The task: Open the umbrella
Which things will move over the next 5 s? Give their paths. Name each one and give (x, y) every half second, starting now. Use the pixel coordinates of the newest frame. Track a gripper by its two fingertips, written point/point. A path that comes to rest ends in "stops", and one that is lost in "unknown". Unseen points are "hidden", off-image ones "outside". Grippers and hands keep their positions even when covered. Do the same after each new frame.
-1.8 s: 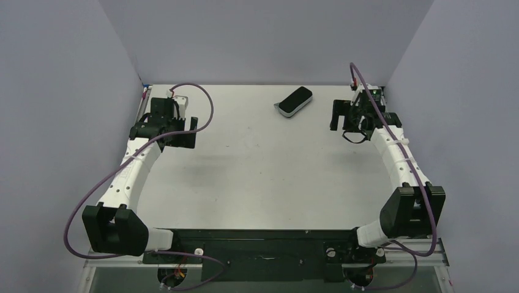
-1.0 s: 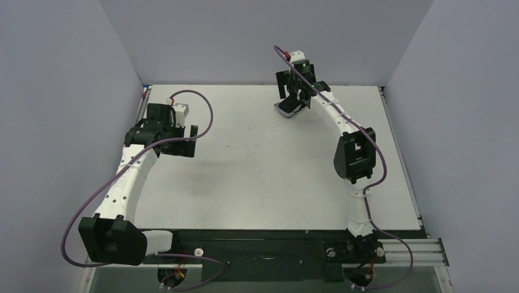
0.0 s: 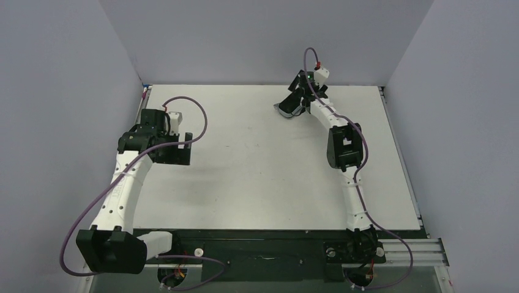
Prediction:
black zippered case with grey lining: (294, 101) (275, 115) (277, 136) (279, 157) (281, 163) (282, 163) (283, 163) stops
robot's left gripper: (162, 160)/(189, 162) (165, 159)/(191, 161) (198, 170)/(218, 174) (243, 183)/(251, 193) (270, 193)/(274, 200) (268, 177)/(272, 183) (266, 180)/(269, 187) (269, 180)/(272, 187) (271, 175)/(273, 181) (273, 179)/(273, 180) (275, 183)/(275, 184)
robot's right gripper: (294, 88)/(309, 97) (274, 106)/(285, 114) (268, 138)/(281, 144) (276, 152)/(288, 157) (278, 153)/(291, 158) (281, 153)/(294, 158) (281, 153)/(294, 158) (282, 153)/(294, 158) (283, 152)/(295, 158) (285, 151)/(295, 158) (289, 150)/(298, 159)

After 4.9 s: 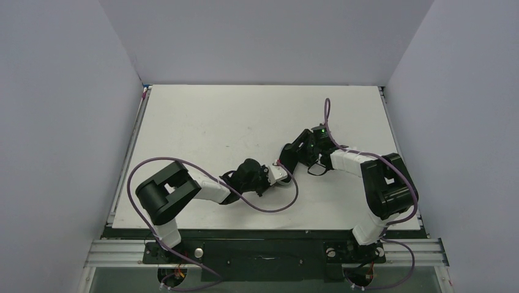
black zippered case with grey lining: (287, 163) (287, 164) (288, 165) (289, 165) (290, 166) (293, 172) (296, 177) (295, 179) (295, 180) (296, 181) (290, 172)
robot's left gripper: (275, 183)/(275, 184) (269, 179)/(269, 180) (268, 178)/(268, 179) (268, 177)/(268, 178) (268, 176)/(268, 177) (272, 182)/(273, 183) (272, 184)/(273, 185) (272, 177)/(272, 178) (270, 181)/(270, 182) (272, 186)/(272, 187) (280, 185)/(280, 186)
robot's right gripper: (288, 150)/(297, 159) (292, 152)/(306, 162) (297, 149)/(311, 144) (289, 155)/(291, 139) (292, 164)/(290, 152) (297, 162)/(297, 161) (300, 169)/(300, 161) (295, 179)/(292, 165) (293, 176)/(293, 173) (294, 176)/(296, 174) (287, 167)/(291, 166)

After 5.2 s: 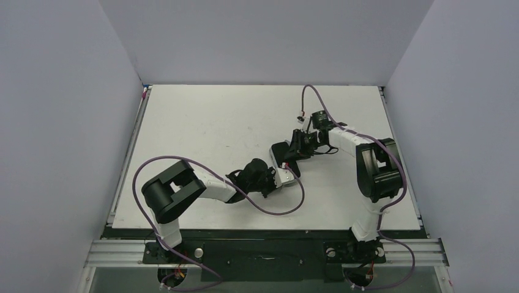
black zippered case with grey lining: (285, 163) (286, 160) (287, 159) (288, 159) (290, 165) (292, 170) (294, 177) (294, 183) (293, 181) (292, 180) (290, 177)
robot's left gripper: (281, 186)/(282, 187) (272, 178)/(273, 179) (267, 174)/(268, 175) (267, 174)/(267, 175) (267, 173)/(267, 174) (269, 181)/(270, 183) (269, 181)/(270, 183) (269, 177)/(269, 178) (264, 181)/(264, 183) (270, 181)/(271, 182) (271, 178)/(272, 179)
robot's right gripper: (286, 158)/(291, 159) (287, 160)/(303, 166) (295, 151)/(307, 140) (281, 156)/(283, 139) (289, 163)/(288, 156) (293, 163)/(293, 162) (295, 172)/(297, 168) (293, 183)/(296, 178) (292, 180)/(293, 179) (290, 178)/(292, 178) (289, 175)/(292, 176)

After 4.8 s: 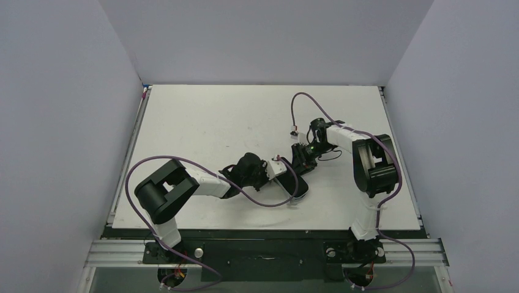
black zippered case with grey lining: (291, 179) (287, 174) (284, 169) (284, 167) (281, 169) (276, 175) (275, 176) (275, 176) (269, 176) (232, 175) (194, 174)
lavender folding umbrella: hidden hidden hidden hidden (286, 170) (285, 174) (284, 172) (284, 171) (278, 171) (242, 171) (205, 170)
robot's left gripper: (272, 179)/(272, 180) (272, 183)/(272, 184) (276, 185)/(277, 187) (255, 164)/(266, 180) (233, 158)/(251, 161) (232, 158)/(250, 154) (249, 174)/(252, 173) (248, 173)/(252, 172) (243, 170)/(247, 169) (218, 159)/(230, 154) (162, 142)/(181, 132)
robot's right gripper: (289, 176)/(292, 177) (287, 170)/(289, 169) (286, 167)/(288, 167) (285, 165)/(292, 162) (274, 171)/(278, 167) (261, 188)/(268, 180) (266, 175)/(274, 167) (277, 169)/(289, 160) (278, 171)/(281, 169) (261, 169)/(263, 168) (215, 162)/(217, 162)

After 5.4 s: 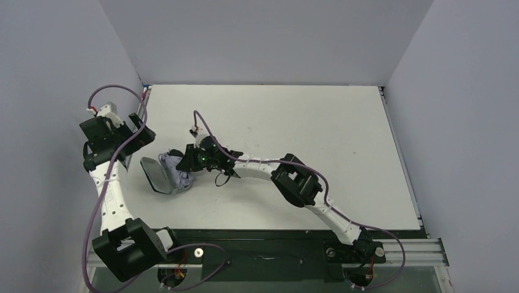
lavender folding umbrella: (177, 170) (176, 147) (222, 111) (251, 120) (276, 138) (296, 153) (292, 150) (281, 110) (284, 98) (288, 97) (292, 95)
robot's left gripper: (133, 145)/(155, 133) (130, 120)/(150, 108) (134, 82)/(153, 76) (207, 95)/(223, 107) (259, 120)/(267, 134) (283, 153)/(291, 162) (288, 161)/(291, 164) (281, 123)/(283, 125) (284, 108)/(286, 111) (292, 109)/(293, 113) (282, 105)/(290, 117)
robot's right gripper: (178, 167)/(180, 166) (176, 149)/(178, 148) (219, 106)/(222, 105) (282, 130)/(284, 127) (303, 154)/(302, 151) (300, 157)/(298, 154) (299, 158)/(295, 150) (308, 139)/(324, 116) (284, 100)/(298, 97) (278, 92)/(290, 94) (288, 90)/(292, 90)

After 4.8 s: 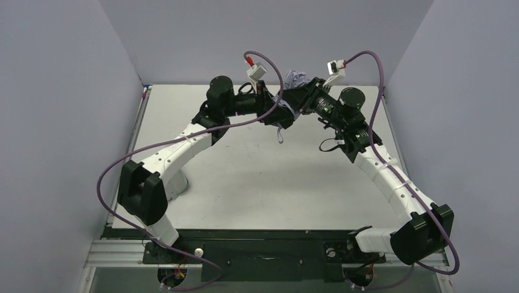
lavender folding umbrella: (289, 99) (298, 89) (302, 85) (304, 82) (306, 80) (304, 91) (301, 103) (303, 107) stops
robot's left gripper: (290, 110)/(294, 116) (262, 104)/(274, 119) (285, 119)/(290, 129) (284, 134)/(284, 135) (272, 132)/(277, 142) (268, 108)/(277, 125) (280, 111)/(293, 128) (285, 121)/(291, 129) (277, 137)/(283, 146) (270, 143)/(277, 153) (272, 144)/(277, 152)
robot's right gripper: (282, 92)/(285, 92) (295, 80)/(299, 82) (295, 74)/(298, 76) (306, 66)/(309, 68) (306, 64)/(309, 66) (294, 75)/(298, 76) (300, 89)/(305, 93) (306, 91)/(311, 95) (317, 87)/(322, 91) (320, 81)/(326, 86) (318, 82)/(323, 86)

